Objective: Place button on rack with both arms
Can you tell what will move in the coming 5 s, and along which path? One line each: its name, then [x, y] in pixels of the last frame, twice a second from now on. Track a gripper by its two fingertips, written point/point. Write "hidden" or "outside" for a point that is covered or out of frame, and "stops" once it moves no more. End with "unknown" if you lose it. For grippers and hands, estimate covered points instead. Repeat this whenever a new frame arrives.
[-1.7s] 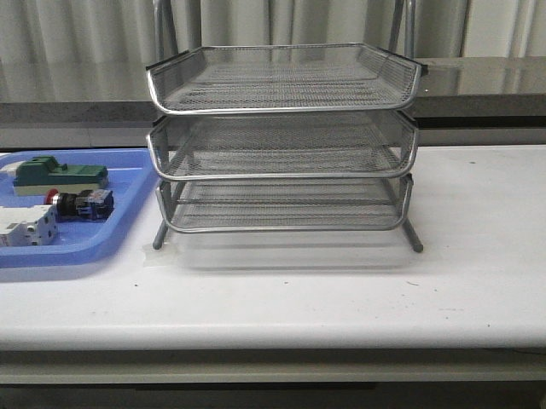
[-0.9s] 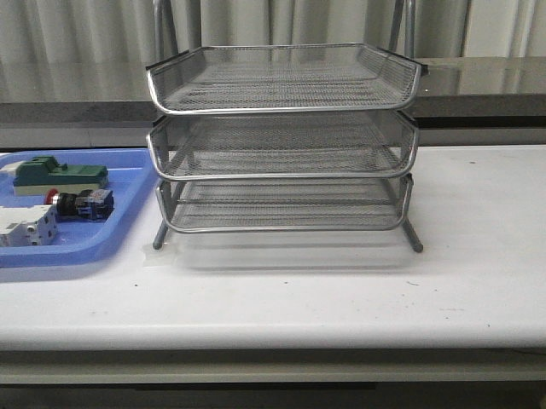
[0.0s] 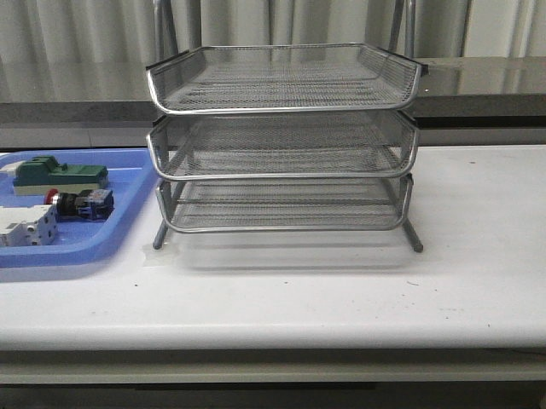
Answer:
silver wire mesh tray: [282, 145] [282, 145] [282, 145] [282, 145] [282, 145] [284, 151] [285, 156] [289, 179] [288, 187] stops
robot's right gripper: outside outside [503, 113]/outside [440, 130]/[485, 159] [378, 151]/[417, 174] [376, 168]/[397, 181] [392, 186]/[413, 200] [454, 236]/[470, 246] [461, 232]/[504, 257] [543, 161]/outside outside

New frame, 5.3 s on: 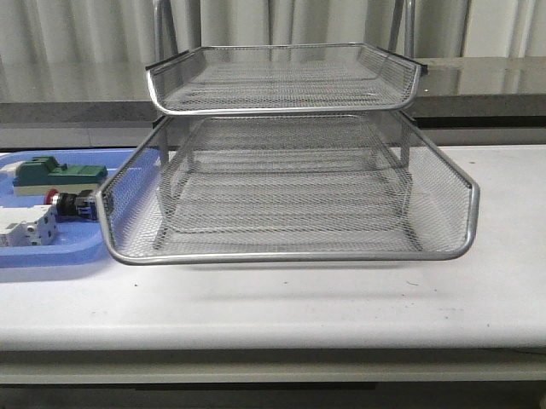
robot's left gripper: outside outside outside outside outside outside outside outside outside [22, 99]/[45, 117] [70, 162]/[81, 181]

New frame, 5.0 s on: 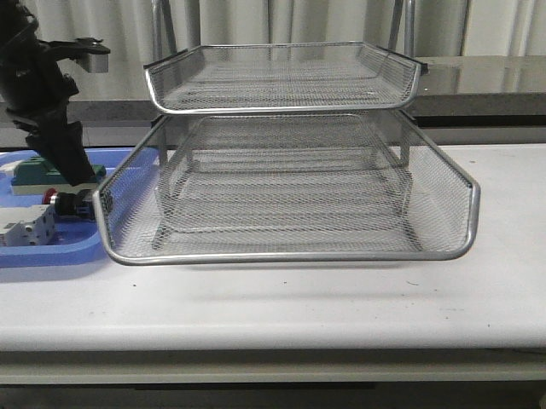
red-capped push button switch: [79, 204] [79, 204] [79, 204] [80, 191] [73, 126] [36, 61] [125, 54] [245, 60] [268, 180] [261, 184] [261, 184]
robot's left gripper: [70, 160]/[81, 179] [79, 189]/[89, 210] [82, 205]/[92, 225] [85, 204]/[90, 214] [80, 129]/[89, 137] [33, 66]/[44, 74] [68, 13]/[79, 20] [260, 59]/[273, 69] [287, 183]/[300, 199] [280, 170]/[308, 198] [181, 23]/[213, 44]

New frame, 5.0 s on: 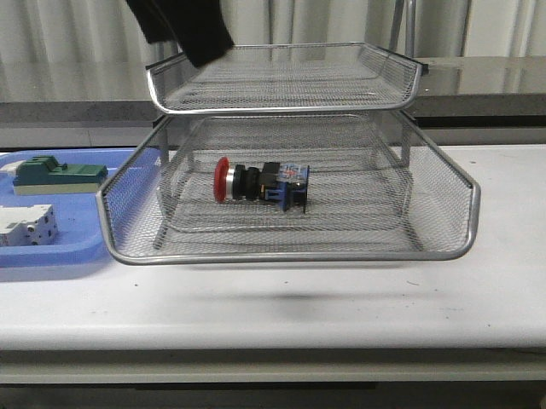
red-capped push button switch: [261, 184] [261, 184] [261, 184] [261, 184] [261, 184] [261, 184] [261, 184] [261, 184] [261, 184] [261, 180] [261, 159]
silver wire mesh tray: [288, 188] [288, 188] [288, 188] [288, 188] [288, 188] [288, 188] [288, 188] [288, 188] [288, 188] [287, 185] [284, 165]
robot's left gripper: [181, 23]/[213, 44] outside outside outside outside outside outside stops
robot's right gripper: outside outside outside outside outside outside outside outside [401, 232]/[401, 232] [337, 309]/[337, 309] [311, 250]/[311, 250]

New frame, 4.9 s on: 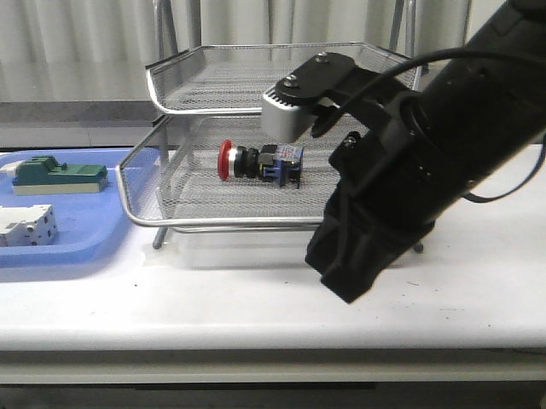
red-capped push button switch: [260, 164] [264, 139] stops
silver wire mesh tray: [284, 170] [282, 147] stops
robot's right gripper: [315, 266]/[315, 266] [305, 210]/[305, 210] [316, 166]/[316, 166] outside outside outside outside outside outside outside outside

